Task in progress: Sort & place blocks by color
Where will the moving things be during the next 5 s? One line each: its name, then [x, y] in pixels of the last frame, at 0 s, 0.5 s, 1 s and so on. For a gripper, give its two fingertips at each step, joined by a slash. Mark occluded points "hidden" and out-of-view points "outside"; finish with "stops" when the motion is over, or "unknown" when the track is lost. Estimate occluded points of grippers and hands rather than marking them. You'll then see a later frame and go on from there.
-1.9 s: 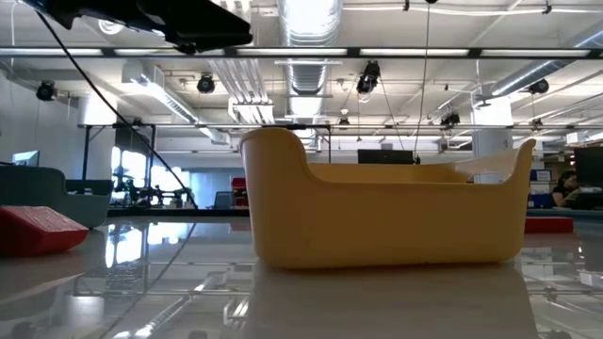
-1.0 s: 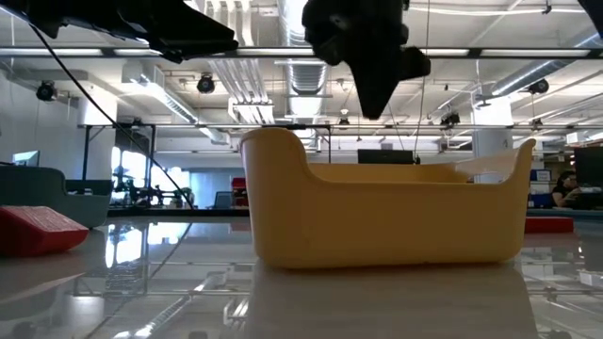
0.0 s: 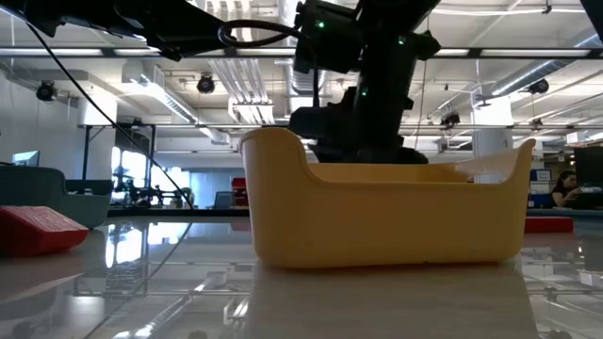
robot's right gripper: [332, 216]/[360, 220] [341, 222]/[353, 223] [336, 178]/[347, 182] [390, 85]/[388, 106] [389, 84]/[389, 115] [434, 135]/[440, 139] [445, 141]/[455, 139] [458, 160]/[465, 154] [481, 152]/[479, 151] [500, 143]/[493, 148] [502, 146]/[488, 146]

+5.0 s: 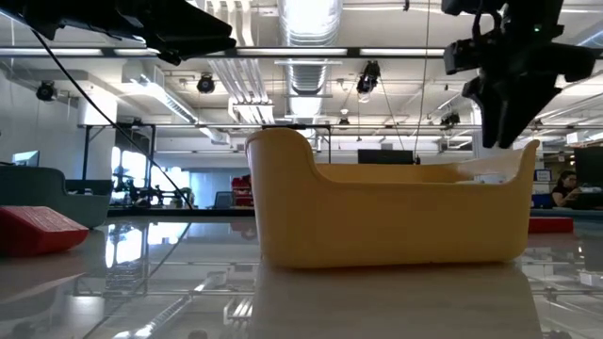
flat red block: [545, 225] [545, 225] [545, 225] [546, 225] [550, 197] [565, 120] hidden hidden hidden hidden hidden
robot's left gripper: [231, 40]/[228, 29] [231, 41]/[228, 29] [231, 41]/[228, 29] [231, 41]/[228, 29] [231, 41]/[228, 29] [231, 42]/[228, 30] [231, 43]/[228, 32] [231, 43]/[228, 32] [231, 43]/[228, 32] [230, 45]/[229, 28] [232, 75]/[239, 55]
robot's right gripper: [502, 146]/[488, 146] [534, 180]/[508, 182] [534, 226]/[509, 223] [529, 233]/[520, 232] [526, 194]/[522, 194] [543, 116]/[553, 121] outside outside outside [463, 87]/[473, 96] [400, 87]/[405, 87]

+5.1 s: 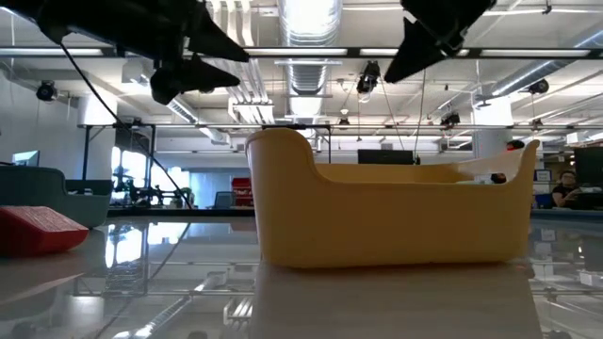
robot's left gripper: [238, 77]/[247, 57] [266, 120]/[285, 108] [300, 146]/[321, 140] [328, 162]/[349, 157] [324, 173]/[345, 169] [298, 195]/[320, 194] [307, 204]/[330, 202] [302, 209]/[325, 208] [275, 204]/[297, 206] [292, 183]/[313, 184] [291, 194]/[309, 198]
robot's right gripper: [388, 80]/[392, 81] [380, 51]/[383, 53] [408, 37]/[410, 40] [428, 24]/[427, 28] [428, 25]/[428, 28] [428, 26]/[428, 29] [427, 28]/[427, 31] [426, 28]/[426, 30] [425, 9]/[425, 11] stops

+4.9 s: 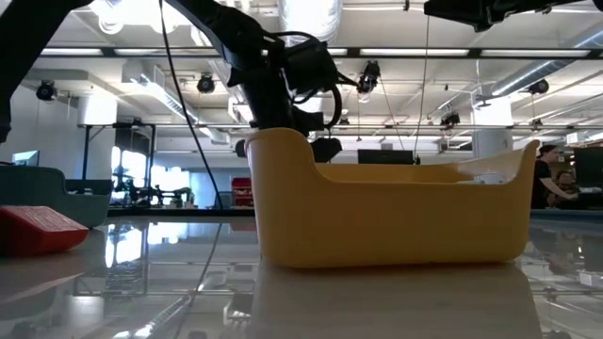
blue block: hidden hidden hidden hidden hidden hidden hidden [131, 103] [69, 142] hidden hidden
robot's left gripper: [290, 190]/[308, 194] [296, 202]/[315, 203] [297, 195]/[315, 195] [294, 200]/[313, 201] [291, 203]/[318, 205] [292, 209]/[309, 211] [289, 168]/[299, 168] [132, 110]/[146, 108] [70, 148]/[86, 153] [63, 147]/[89, 155] [111, 86]/[116, 59]

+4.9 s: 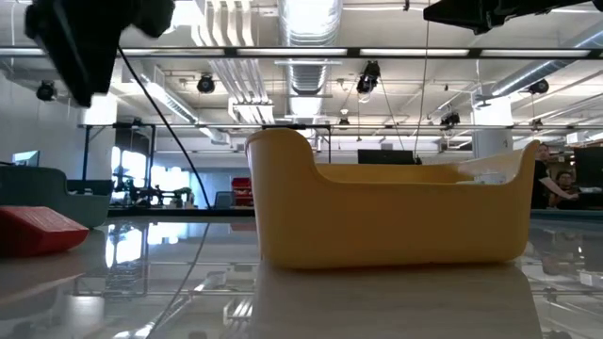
red wedge block: [38, 232] [38, 232] [38, 232] [41, 231] [66, 228] [189, 100] hidden hidden hidden hidden hidden
robot's left gripper: [90, 104]/[104, 92] [96, 136]/[71, 107] [86, 206]/[50, 209] [84, 236]/[42, 249] [98, 231]/[82, 237] [243, 67]/[244, 63] outside outside outside outside outside
robot's right gripper: [424, 13]/[424, 15] [424, 13]/[424, 14] [424, 14]/[424, 16] [424, 14]/[424, 16] [424, 15]/[424, 16] [420, 21]/[420, 22] [389, 2]/[387, 3] outside outside outside outside

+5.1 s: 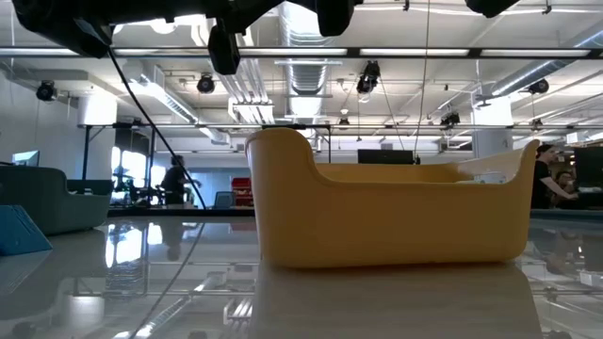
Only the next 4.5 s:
robot's left gripper: outside outside [248, 1]/outside [235, 10]/outside [235, 11]/outside [244, 32]/outside [259, 114]/[271, 81] [126, 133]/[109, 113] [35, 150]/outside [59, 183]/[8, 181]
robot's right gripper: outside outside [314, 74]/[316, 68] [589, 92]/[568, 113] outside [477, 132]/[458, 137] [344, 92]/[337, 93] [315, 52]/[309, 55] [311, 9]/[309, 9] [367, 5]/[367, 5]

